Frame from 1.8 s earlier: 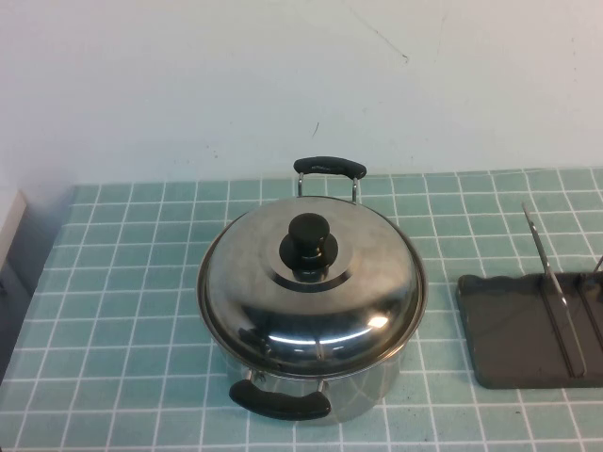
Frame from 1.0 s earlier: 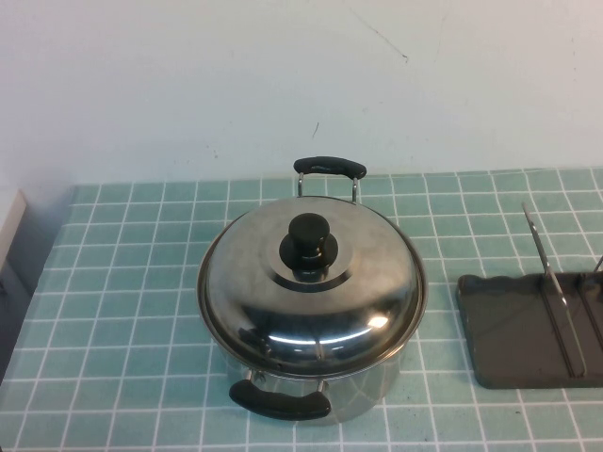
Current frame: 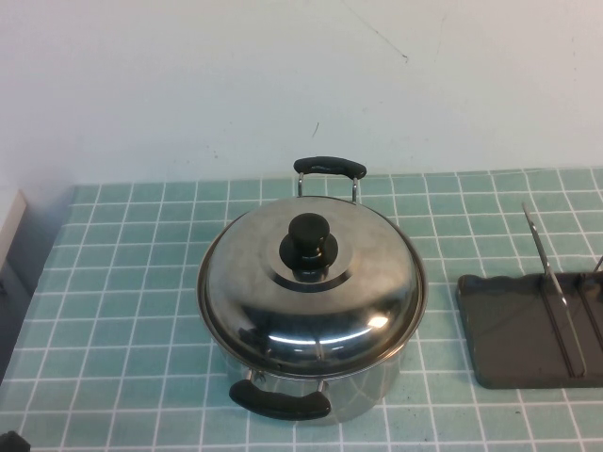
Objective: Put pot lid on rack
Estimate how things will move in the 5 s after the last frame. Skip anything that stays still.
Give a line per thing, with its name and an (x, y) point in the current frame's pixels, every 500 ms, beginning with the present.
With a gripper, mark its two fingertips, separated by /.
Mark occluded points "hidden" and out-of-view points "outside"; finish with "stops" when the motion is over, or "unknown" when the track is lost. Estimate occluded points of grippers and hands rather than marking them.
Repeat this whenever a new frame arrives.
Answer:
steel pot lid with black knob: (312, 284) (312, 284) (312, 284) (312, 284) (312, 284) (312, 284) (329, 239) (350, 214) (395, 252) (413, 238) (419, 229)
left gripper: (9, 433)/(24, 443) (18, 406)/(35, 418) (77, 354)/(105, 372) (172, 287)/(214, 310) (267, 219)/(323, 248) (292, 190)/(355, 216) (283, 141)/(334, 154) (280, 104)/(321, 105) (343, 124)/(383, 137) (364, 118)/(404, 131) (369, 116)/(408, 131)
right gripper: outside outside outside outside outside outside outside outside outside (581, 320)/(595, 287) (559, 273)/(577, 248)

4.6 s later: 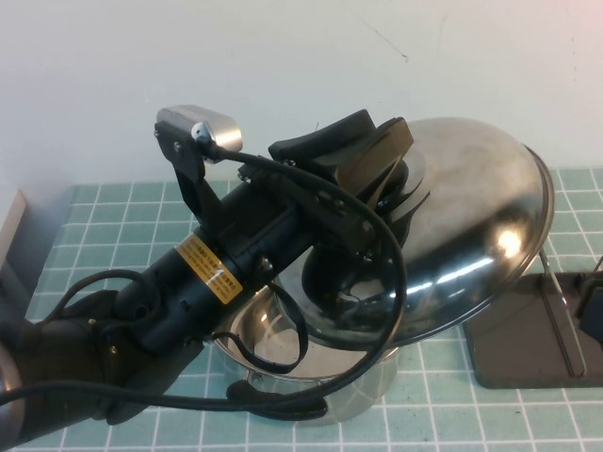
steel pot lid with black knob: (415, 234) (420, 227) (425, 221) (449, 195) (520, 150) (563, 167) (571, 203) (568, 224) (574, 247) (582, 259) (584, 261)
left gripper: (366, 116)/(405, 128) (370, 115)/(409, 132) (374, 115)/(413, 136) (378, 126)/(416, 147) (323, 113)/(362, 129) (250, 151)/(272, 163) (216, 184)/(225, 193) (215, 188)/(225, 197) (212, 193)/(221, 201) (196, 200)/(206, 209) (90, 253)/(102, 262)
right gripper: (581, 320)/(595, 287) (554, 261)/(573, 238) (526, 201)/(550, 190) (502, 141)/(532, 139) (532, 128)/(559, 121) (550, 147)/(574, 140) (551, 169)/(574, 164) (545, 180)/(570, 174) (548, 194)/(570, 186) outside outside

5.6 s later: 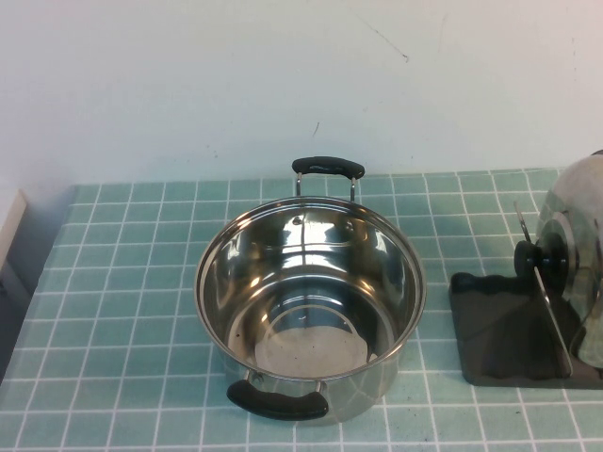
left gripper: outside (11, 411)/(23, 424) (12, 412)/(23, 425) (13, 413)/(24, 427) (13, 413)/(24, 428) (13, 413)/(24, 428) (15, 414)/(26, 428) (22, 417)/(34, 432) outside outside outside

